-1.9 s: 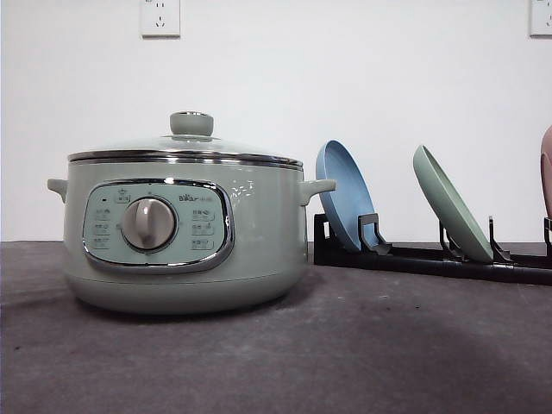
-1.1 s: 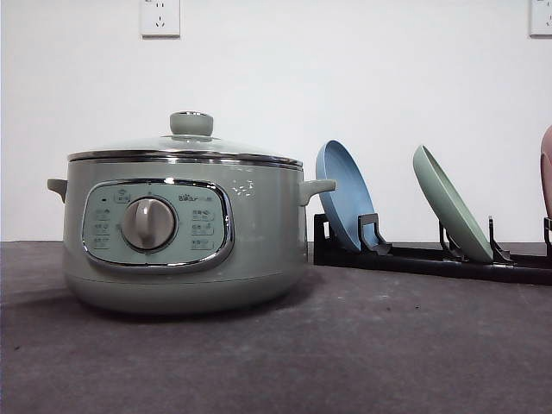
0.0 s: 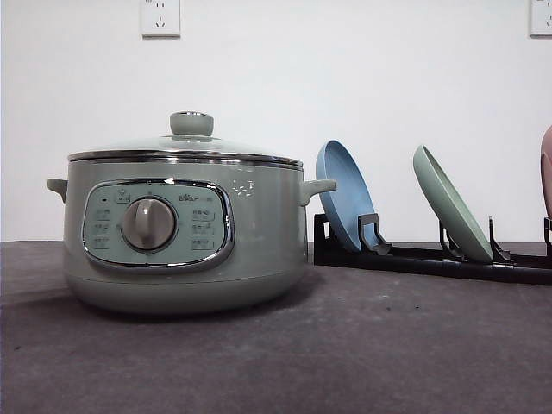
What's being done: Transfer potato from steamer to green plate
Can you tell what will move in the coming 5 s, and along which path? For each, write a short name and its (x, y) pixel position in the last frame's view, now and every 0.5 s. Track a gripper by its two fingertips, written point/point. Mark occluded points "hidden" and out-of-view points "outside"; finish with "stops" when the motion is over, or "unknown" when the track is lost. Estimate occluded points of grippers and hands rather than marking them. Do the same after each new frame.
green plate: (452, 204) (452, 204) (452, 204) (452, 204) (452, 204) (452, 204) (448, 167) (469, 36) (474, 121) (478, 206) (481, 281)
right gripper: outside outside (466, 0)/(513, 22) (416, 86)/(472, 107) (387, 149)/(436, 166) (410, 160)/(428, 158) (412, 119)/(424, 113) outside outside (448, 235)/(461, 220) (450, 292)/(462, 272)

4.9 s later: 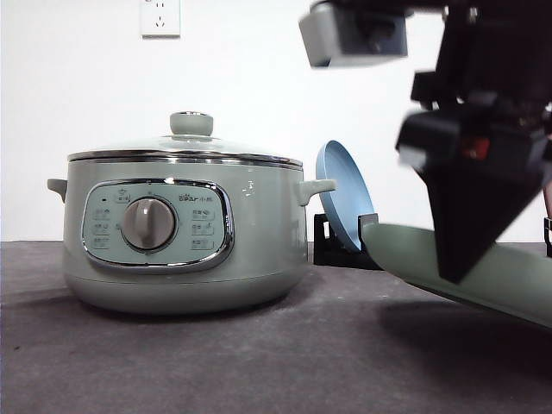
green plate: (481, 274) (480, 310) (477, 330) stops
left gripper: outside outside outside outside outside outside outside (154, 66)/(221, 32) (156, 62)/(223, 34) (165, 77)/(231, 58) (162, 107)/(228, 96)
right gripper: (452, 282)/(464, 263) (441, 329)/(456, 306) (342, 262)/(402, 248) (357, 49)/(425, 73) outside outside outside outside outside outside outside

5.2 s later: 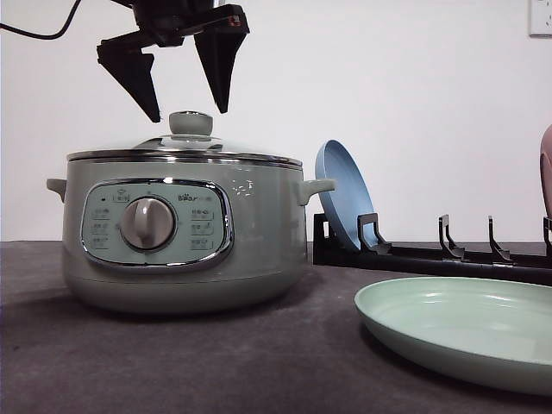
glass lid with green knob: (186, 145) (186, 145) (186, 145) (186, 125) (181, 66) (140, 28) (79, 37) (33, 42) (24, 43) stops
left gripper: (157, 121)/(223, 112) (161, 135)/(224, 129) (172, 133)/(218, 133) (174, 110)/(215, 110) (175, 67)/(216, 66) outside (54, 17)/(92, 15) (10, 21)/(40, 19) (0, 22)/(27, 20) stops
right gripper: outside outside outside outside outside outside outside outside (267, 0)/(314, 57) (168, 76)/(224, 120) (150, 177)/(207, 195)

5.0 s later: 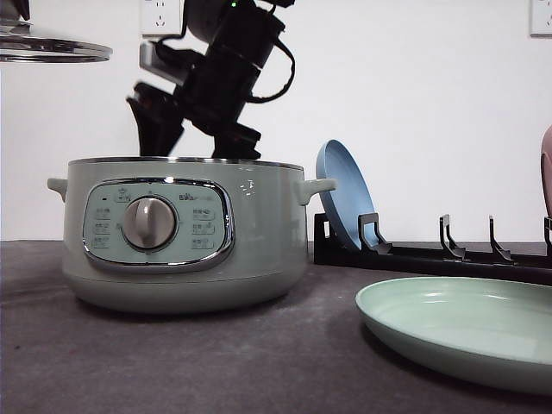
orange-brown potato: hidden hidden hidden hidden (231, 17) hidden hidden (529, 203) (514, 275) (508, 302) (507, 305)
right gripper: (150, 177)/(207, 195) (155, 220)/(211, 230) (162, 223)/(200, 231) (186, 114)/(223, 120) (210, 16)/(254, 22) outside outside (527, 214)/(549, 204) (489, 285)/(543, 274) (477, 300)/(537, 292) (464, 245)/(538, 255)

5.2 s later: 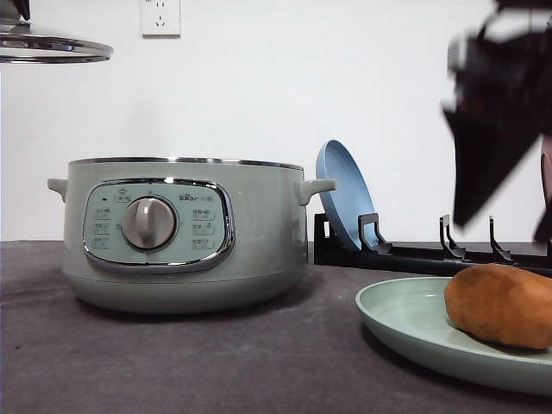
glass lid with green knob: (24, 43) (45, 41) (68, 38) (124, 48) (154, 52) (178, 61) (188, 118) (188, 137) (182, 138) (184, 140) (186, 142)
left gripper: (0, 22)/(27, 20) (24, 19)/(56, 17) (49, 16)/(88, 15) (107, 23)/(151, 24) (137, 24)/(183, 26) (159, 33)/(207, 35) (176, 94)/(219, 95) (177, 120)/(219, 122) (171, 121)/(214, 124) (173, 124)/(215, 127) (175, 129)/(217, 131)

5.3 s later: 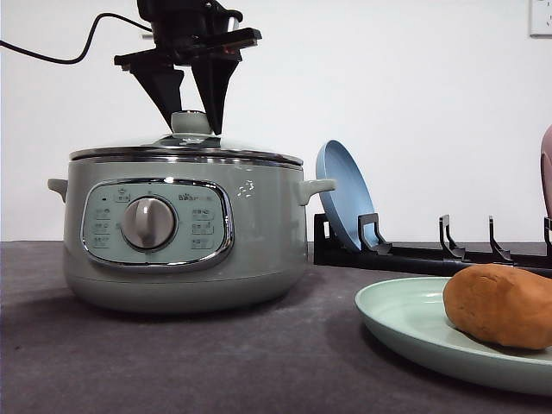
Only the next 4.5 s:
left gripper: (177, 132)/(218, 134) (176, 132)/(218, 134) (176, 132)/(218, 134) (165, 136)/(232, 132) outside outside outside outside outside outside

